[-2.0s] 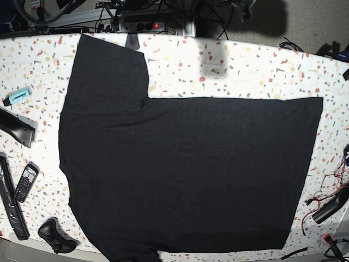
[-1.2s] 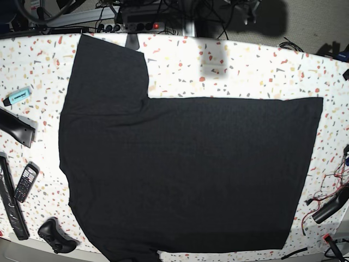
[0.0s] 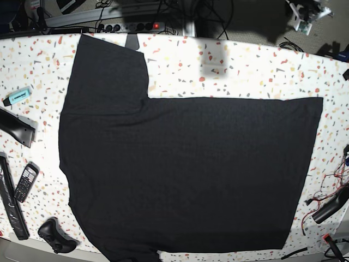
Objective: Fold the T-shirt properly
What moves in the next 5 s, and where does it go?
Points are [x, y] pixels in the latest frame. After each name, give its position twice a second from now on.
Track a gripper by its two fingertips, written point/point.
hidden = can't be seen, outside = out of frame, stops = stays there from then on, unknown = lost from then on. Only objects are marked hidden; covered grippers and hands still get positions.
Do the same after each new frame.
robot's left gripper: [293, 26]/[285, 23] [310, 79]/[302, 72] [313, 113]/[304, 101] [303, 114]/[296, 102] [305, 120]/[299, 109] [306, 114]/[300, 103] [308, 117]/[303, 106] [305, 115]/[300, 104] [304, 117]/[299, 108] [299, 109]/[298, 108] [296, 108]/[296, 108]
robot's right gripper: outside [96, 28]/[90, 33] [81, 49]/[75, 54] [71, 61]/[65, 66] [71, 61]/[65, 66] [71, 61]/[65, 66] [70, 63]/[64, 67] [70, 63]/[64, 67] [68, 61]/[63, 66] [68, 62]/[59, 69] [68, 76]/[58, 87]

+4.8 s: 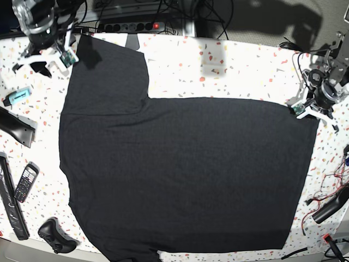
black T-shirt: [175, 166] [175, 166] [175, 166] [177, 168] [177, 168] [179, 154] [181, 140] [182, 130] [181, 139] [180, 152] [180, 159]
robot's left gripper: [299, 108]/[299, 107] [293, 108]/[293, 108] [291, 109]/[291, 109] [291, 109]/[291, 109] [291, 109]/[290, 108] [294, 101]/[294, 101] [307, 76]/[307, 76] [314, 62]/[314, 61] [314, 95]/[314, 94] [318, 122]/[318, 122] [325, 133]/[325, 133]
robot's right gripper: [67, 70]/[55, 81] [73, 72]/[65, 83] [85, 76]/[77, 88] [109, 83]/[100, 94] [100, 98]/[100, 99] [74, 80]/[74, 80] [69, 42]/[68, 43] [67, 26]/[67, 26] [48, 70]/[48, 71] [54, 112]/[54, 112] [68, 133]/[68, 133]

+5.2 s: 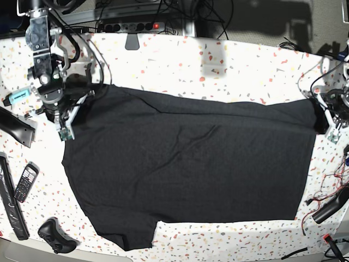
black T-shirt: [180, 161] [180, 162] [180, 162] [180, 162] [180, 162] [180, 149] [179, 134] [179, 125] [178, 118] stops
robot's left gripper: [323, 137]/[323, 137] [317, 139]/[317, 139] [325, 150]/[316, 145] [328, 151]/[324, 149] [298, 131]/[298, 131] [291, 111]/[291, 111] [302, 85]/[302, 85] [305, 72]/[305, 72] [314, 77]/[314, 77] [336, 139]/[326, 133] [319, 172]/[311, 170]
robot's right gripper: [67, 132]/[67, 132] [62, 142]/[62, 142] [63, 138]/[58, 140] [59, 145]/[51, 146] [71, 127]/[71, 127] [72, 94]/[71, 95] [55, 71]/[54, 71] [49, 54]/[49, 54] [37, 48]/[37, 48] [33, 98]/[26, 99] [49, 116]/[41, 117]

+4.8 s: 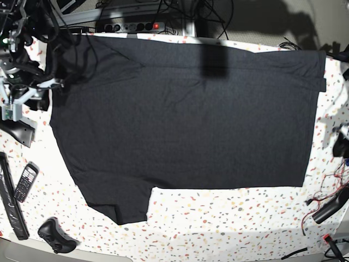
robot's left gripper: [341, 163]/[332, 161] [319, 193]/[310, 194] [311, 174]/[303, 174] [303, 165]/[295, 166] [289, 169]/[288, 169] [289, 171]/[289, 171] [275, 174]/[274, 174] [274, 174]/[274, 174] [274, 172]/[273, 172] [275, 173]/[274, 173] [285, 174]/[284, 174]
robot's right gripper: [42, 118]/[34, 118] [51, 111]/[43, 111] [52, 104]/[44, 104] [51, 107]/[43, 107] [50, 113]/[42, 113] [51, 146]/[42, 145] [55, 193]/[46, 192] [63, 174]/[54, 173] [67, 162]/[58, 161] [65, 163]/[65, 163] [78, 174]/[77, 174]

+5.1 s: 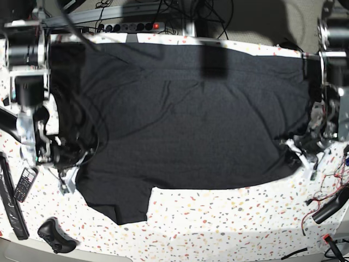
black T-shirt: [178, 120] [179, 113] [178, 102] [177, 96] [177, 96] [177, 96] [177, 96] [177, 96] [178, 95] [180, 93] [182, 91]
robot's left gripper: [286, 168]/[285, 168] [300, 162]/[299, 162] [311, 149]/[310, 149] [316, 136]/[304, 134] stops
robot's right gripper: [82, 170]/[81, 170] [61, 156]/[61, 156] [47, 127]/[47, 127] [52, 121]/[40, 123] [67, 174]/[55, 174] [87, 177]/[76, 179] [107, 167]/[97, 171] [101, 161]/[93, 163] [97, 168]/[96, 168] [122, 157]/[122, 157] [148, 109]/[148, 109]

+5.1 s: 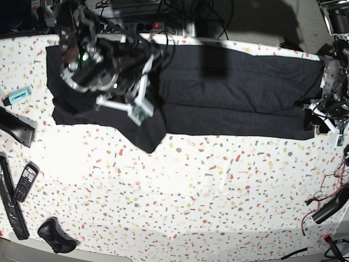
black T-shirt: [183, 91] [183, 91] [183, 91] [183, 91] [182, 91] [182, 91] [185, 92] [191, 95] [193, 96] stops
robot's left gripper: [317, 138]/[305, 136] [317, 138]/[305, 136] [318, 137]/[306, 135] [327, 116]/[316, 114] [319, 108]/[311, 109] [295, 115]/[294, 116] [338, 123]/[337, 124] [308, 128]/[307, 128] [247, 128]/[246, 128] [238, 135]/[226, 128] [259, 98]/[248, 90]
robot's right gripper: [151, 101]/[150, 101] [167, 73]/[166, 73] [167, 72]/[157, 84] [131, 93]/[119, 103] [132, 93]/[119, 102] [131, 93]/[119, 102] [132, 93]/[119, 102] [136, 92]/[124, 102] stops

